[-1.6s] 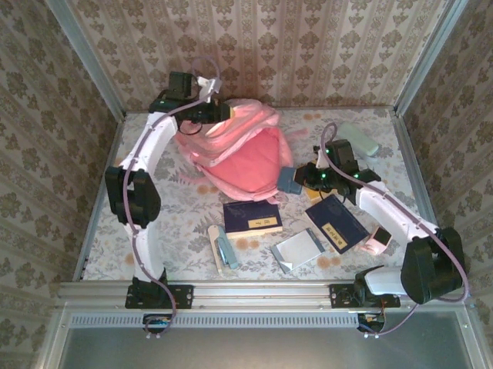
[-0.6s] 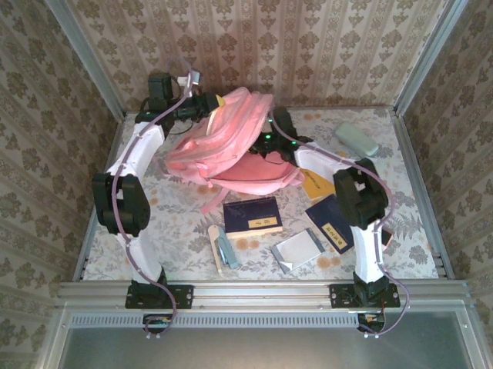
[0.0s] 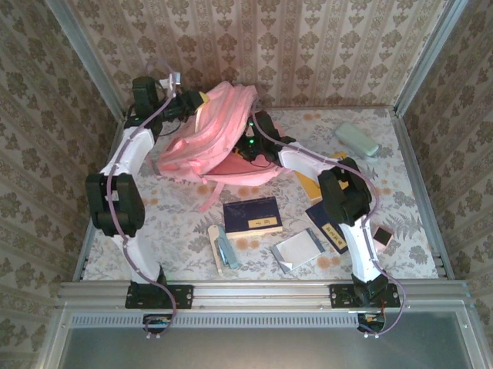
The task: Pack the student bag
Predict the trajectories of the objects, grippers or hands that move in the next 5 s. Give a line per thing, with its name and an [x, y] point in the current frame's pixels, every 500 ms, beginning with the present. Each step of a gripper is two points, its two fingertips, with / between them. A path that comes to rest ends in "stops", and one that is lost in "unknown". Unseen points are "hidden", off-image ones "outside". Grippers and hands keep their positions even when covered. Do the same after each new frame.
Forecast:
pink backpack: [218, 140] [212, 146] [208, 150] [207, 150] [206, 149] [204, 149] [203, 148] [203, 149] [209, 150] [222, 150] [230, 152]
blue and cream stapler: [223, 248] [223, 248] [223, 248] [223, 248] [224, 248] [227, 248] [230, 247] [246, 228] [268, 186] [264, 157] [245, 146]
robot's left gripper: [207, 98]/[207, 98] [203, 110]/[203, 110] [202, 119]/[202, 119] [199, 118]/[199, 118] [198, 118]/[198, 118] [195, 118]/[196, 118] [195, 118]/[195, 118] [195, 118]/[195, 118] [207, 117]/[207, 116] [206, 109]/[206, 109] [212, 111]/[212, 111]
robot's right gripper: [221, 141]/[234, 150] [244, 159]/[261, 160] [219, 237]/[237, 226] [213, 254]/[224, 245] [210, 259]/[219, 251] [220, 258]/[224, 254] [228, 255]/[228, 254] [235, 237]/[236, 236] [272, 192]/[274, 192] [262, 157]/[263, 158] [227, 148]/[228, 148]

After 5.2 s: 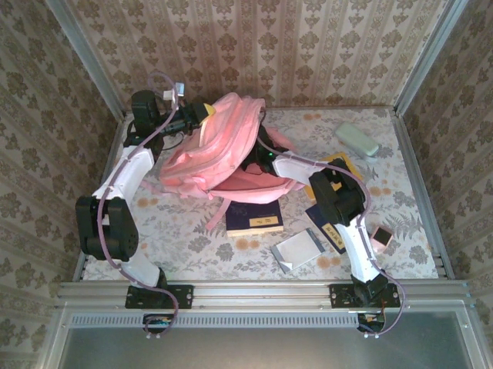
pink backpack: [230, 152] [230, 152] [225, 151] [215, 153] [211, 156] stops
mint green pencil case: [357, 139] [357, 139] [357, 139] [357, 139] [357, 139] [357, 139] [352, 141] [345, 143] [345, 142] [347, 139] [349, 136]
yellow book: [329, 176] [329, 176] [329, 176] [329, 176] [329, 176] [329, 176] [325, 177] [318, 180] [315, 182] stops
robot's left gripper: [214, 110]/[214, 110] [210, 110]/[210, 110] [202, 110]/[202, 110] [195, 118]/[195, 117] [198, 124]/[198, 123] [206, 125]/[206, 125] stops
robot's right gripper: [218, 154]/[219, 155] [208, 149]/[218, 159] [224, 151]/[236, 158] [268, 135]/[289, 139] [350, 122]/[367, 136] [364, 113]/[380, 126] [349, 130]/[364, 145] [333, 141]/[354, 151] [327, 146]/[351, 151] [325, 158]/[348, 161] [331, 157]/[348, 160]

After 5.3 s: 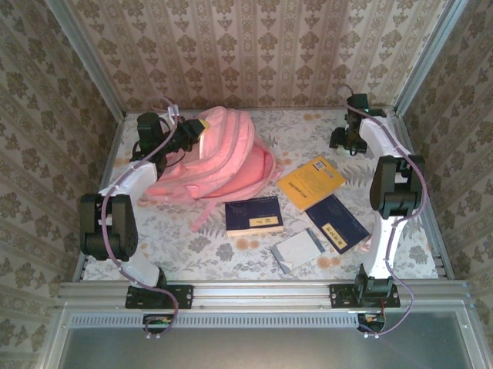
pink backpack: [213, 159] [218, 156] [239, 153] [258, 157] [251, 156] [245, 156] [238, 156] [230, 154] [222, 153] [213, 153] [202, 156]
mint green pencil case: [350, 135] [335, 124] [307, 129] [285, 138] [273, 143] [260, 149] [253, 152] hidden hidden hidden hidden
robot's left gripper: [208, 125]/[208, 125] [206, 121]/[206, 121] [225, 103]/[225, 103] [231, 110]/[231, 110] [224, 110]/[224, 110] [223, 110]/[223, 110] [225, 109]/[225, 108] [223, 108]/[223, 108] [212, 110]/[212, 110] [191, 119]/[191, 119] [192, 131]/[204, 126]
robot's right gripper: [336, 146]/[354, 149] [321, 141]/[338, 146] [292, 149]/[309, 151] [277, 162]/[293, 161] [271, 167]/[287, 167] [261, 175]/[275, 177] [234, 150]/[245, 163] [233, 143]/[251, 160] [266, 136]/[286, 150] [278, 145]/[303, 153] [281, 190]/[302, 197]

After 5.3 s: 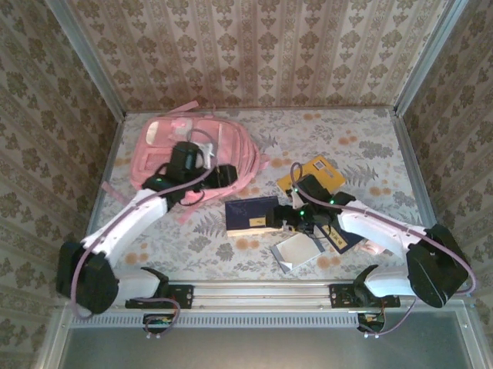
thick navy book with yellow label: [254, 216] [255, 216] [259, 218] [259, 218] [260, 218] [259, 218] [257, 218] [257, 220] [259, 220] [263, 222] [266, 223]
robot's left gripper: [223, 174]/[236, 172] [240, 198]/[253, 195] [244, 206]/[255, 203] [244, 214]/[255, 210] [247, 215]/[256, 212] [247, 216]/[257, 212] [228, 207]/[240, 202] [234, 217]/[244, 211] [243, 215]/[251, 207] [252, 210]/[254, 202] [254, 210]/[256, 204]
robot's right gripper: [268, 223]/[289, 228] [260, 223]/[278, 230] [261, 208]/[278, 217] [268, 210]/[282, 219] [265, 202]/[274, 211] [268, 212]/[270, 215] [263, 209]/[263, 209] [260, 209]/[261, 209] [259, 205]/[260, 205] [264, 208]/[264, 208] [272, 218]/[275, 220]

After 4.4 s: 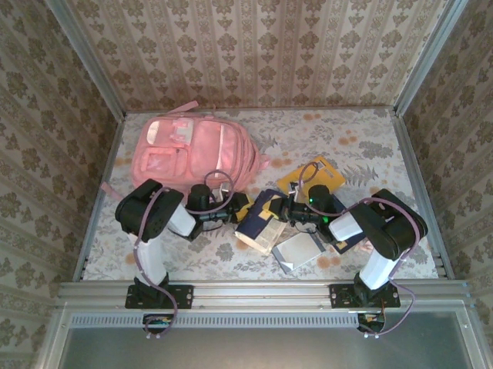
thick navy book with yellow label: [263, 221] [265, 223] [269, 225] [270, 225] [264, 213] [261, 197] [264, 188] [266, 188] [263, 180] [258, 164] [257, 156]
robot's left gripper: [251, 210]/[254, 202] [253, 210]/[255, 203] [258, 212]/[260, 206] [260, 210]/[261, 210] [252, 200]/[253, 200] [247, 185]/[248, 185] [250, 174]/[251, 174] [250, 179]/[253, 178] [259, 185]/[259, 185] [242, 157]/[242, 156] [245, 153]/[245, 152]
robot's right gripper: [263, 207]/[263, 207] [271, 215]/[272, 217] [274, 221]/[277, 223] [273, 221]/[276, 222] [270, 206]/[282, 212] [274, 194]/[289, 199] [264, 188]/[266, 191] [271, 190]/[271, 190] [270, 190]/[273, 191] [284, 180]/[286, 187] [274, 165]/[277, 175]

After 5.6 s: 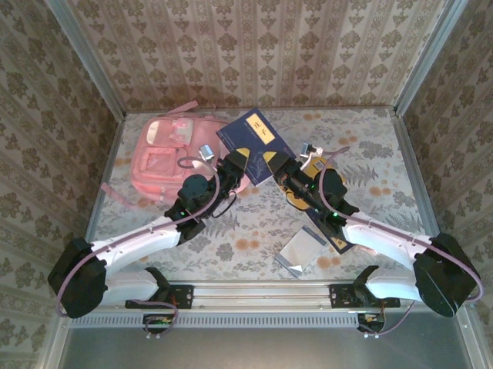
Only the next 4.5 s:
pink backpack: [196, 157] [196, 157] [196, 158] [196, 158] [196, 158] [196, 159] [207, 163] [224, 169] [231, 172] [234, 171]
thick navy book with yellow label: [256, 147] [273, 160] [291, 173] [300, 183] [297, 187] [298, 188] [295, 186] [286, 183] hidden hidden
robot's left gripper: [247, 152]/[247, 151] [224, 144]/[232, 136] [214, 141]/[225, 136] [223, 149]/[231, 146] [224, 156]/[231, 154] [223, 152]/[224, 152] [212, 135]/[213, 135] [213, 137]/[213, 136] [222, 137]/[222, 137] [237, 127]/[237, 127]
robot's right gripper: [265, 155]/[265, 155] [291, 166]/[292, 168] [299, 183]/[301, 184] [304, 187]/[306, 187] [300, 190]/[302, 190] [300, 191]/[302, 191] [304, 185]/[307, 185] [284, 178]/[285, 179] [252, 177]/[253, 178] [216, 180]/[218, 182]

